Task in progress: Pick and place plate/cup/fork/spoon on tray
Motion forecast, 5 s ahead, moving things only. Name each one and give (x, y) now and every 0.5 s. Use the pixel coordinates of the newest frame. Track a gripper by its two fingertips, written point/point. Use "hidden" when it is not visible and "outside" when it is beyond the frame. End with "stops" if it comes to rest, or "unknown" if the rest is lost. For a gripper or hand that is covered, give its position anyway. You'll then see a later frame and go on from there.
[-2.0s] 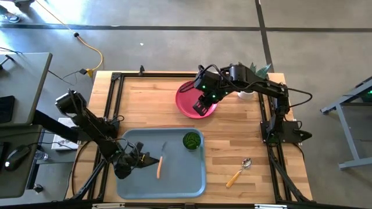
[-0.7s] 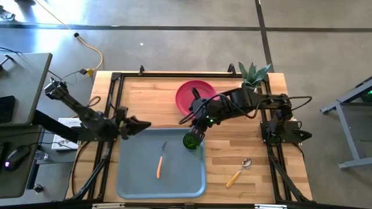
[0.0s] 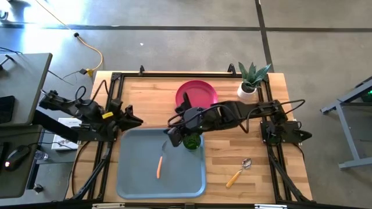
blue tray: (161, 163) (161, 163) (161, 163) (161, 163) (161, 163) (161, 163) (161, 163) (161, 163) (164, 163) (168, 162) (172, 162)
green cup: (192, 141) (192, 141) (192, 141) (192, 141) (192, 141) (192, 141) (192, 141) (192, 141) (195, 141) (200, 140) (203, 140)
knife with orange handle: (161, 160) (161, 160) (161, 160) (161, 160) (161, 160) (161, 160) (161, 160) (161, 160) (164, 159) (169, 158) (172, 158)
robot's left gripper: (143, 122)/(142, 124) (143, 126)/(143, 128) (126, 130)/(126, 132) (118, 136)/(119, 139) (115, 146)/(116, 149) (113, 154)/(113, 157) (113, 159)/(113, 162) (113, 158)/(113, 161) (118, 157)/(118, 160) (123, 155)/(123, 157) (128, 153)/(128, 156)
robot's right gripper: (164, 130)/(168, 127) (163, 132)/(167, 128) (173, 126)/(177, 122) (176, 119)/(180, 115) (177, 115)/(181, 111) (177, 119)/(181, 115) (178, 121)/(181, 116) (178, 121)/(181, 116) (178, 121)/(181, 116) (181, 122)/(184, 117) (182, 122)/(184, 117)

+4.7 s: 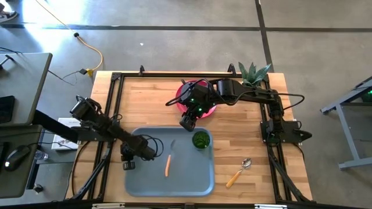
blue tray: (170, 162) (173, 161) (178, 161) (181, 161) (184, 160) stops
green cup: (201, 140) (205, 140) (209, 140) (213, 140) (217, 140) stops
knife with orange handle: (170, 158) (173, 157) (177, 157) (181, 157) (184, 157) stops
robot's left gripper: (125, 154)/(125, 157) (129, 153)/(130, 156) (132, 153)/(132, 156) (139, 153)/(139, 156) (143, 152)/(143, 155) (142, 150)/(142, 153) (134, 147)/(134, 150) (131, 139)/(131, 142) (132, 134)/(132, 136) stops
robot's right gripper: (181, 122)/(184, 117) (182, 122)/(185, 117) (182, 122)/(185, 117) (182, 122)/(185, 117) (182, 122)/(185, 117) (182, 122)/(185, 117) (182, 125)/(186, 121) (181, 128)/(186, 125) (180, 144)/(186, 143) (178, 160)/(185, 160) (178, 166)/(184, 166)

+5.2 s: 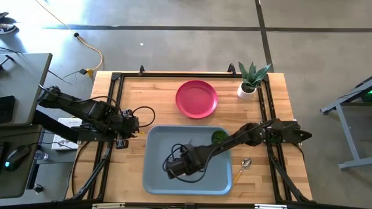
knife with orange handle: (187, 157) (187, 157) (187, 157) (187, 157) (186, 157) (184, 157) (183, 156) (185, 152) (188, 149) (190, 150) (192, 155)
robot's left gripper: (134, 133)/(134, 136) (134, 133)/(134, 136) (134, 133)/(134, 136) (134, 133)/(134, 136) (134, 133)/(134, 136) (134, 133)/(134, 136) (134, 133)/(134, 136) (134, 133)/(134, 136) (134, 133)/(134, 136) (136, 128)/(136, 131) (137, 123)/(138, 126)
robot's right gripper: (179, 166)/(185, 167) (181, 169)/(187, 169) (182, 167)/(188, 168) (183, 170)/(187, 170) (184, 170)/(185, 170) (183, 173)/(184, 173) (183, 171)/(184, 171) (187, 170)/(188, 169) (188, 164)/(189, 163) (198, 160)/(199, 159) (201, 166)/(202, 165)

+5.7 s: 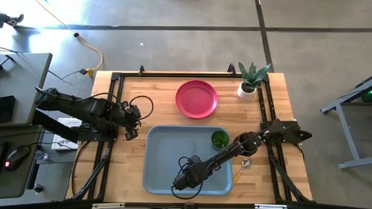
robot's right gripper: (206, 172)/(207, 172) (206, 173)/(207, 173) (207, 174)/(209, 173) (208, 176)/(210, 175) (207, 176)/(210, 174) (205, 177)/(210, 174) (201, 178)/(205, 175) (189, 179)/(193, 177) (180, 174)/(183, 172) (179, 162)/(183, 161) (184, 149)/(188, 149)

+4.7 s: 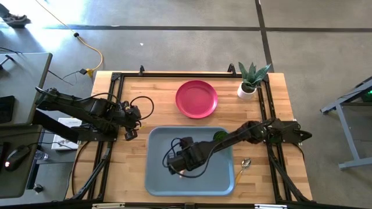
robot's left gripper: (138, 121)/(138, 124) (138, 121)/(138, 124) (138, 121)/(138, 124) (155, 122)/(156, 126) (171, 123)/(172, 127) (182, 124)/(184, 127) (184, 130)/(187, 133) (182, 137)/(186, 140) (182, 142)/(186, 145) (184, 145)/(188, 147) (188, 145)/(191, 148)
robot's right gripper: (181, 156)/(185, 156) (184, 147)/(188, 147) (186, 142)/(189, 142) (191, 123)/(195, 122) (201, 101)/(205, 99) (203, 95)/(207, 92) (212, 82)/(216, 79) (217, 76)/(221, 73) stops

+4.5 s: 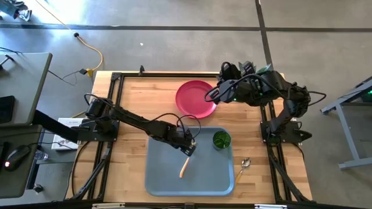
knife with orange handle: (188, 160) (188, 160) (188, 160) (188, 160) (188, 160) (187, 160) (181, 158) (175, 156) (169, 154) (163, 151) (157, 147)
robot's left gripper: (184, 145)/(188, 147) (188, 145)/(191, 148) (189, 143)/(193, 145) (191, 146)/(194, 149) (189, 147)/(192, 150) (190, 148)/(191, 149) (190, 152)/(190, 152) (185, 149)/(185, 149) (172, 133)/(172, 133) (160, 127)/(160, 127) (160, 134)/(160, 134)

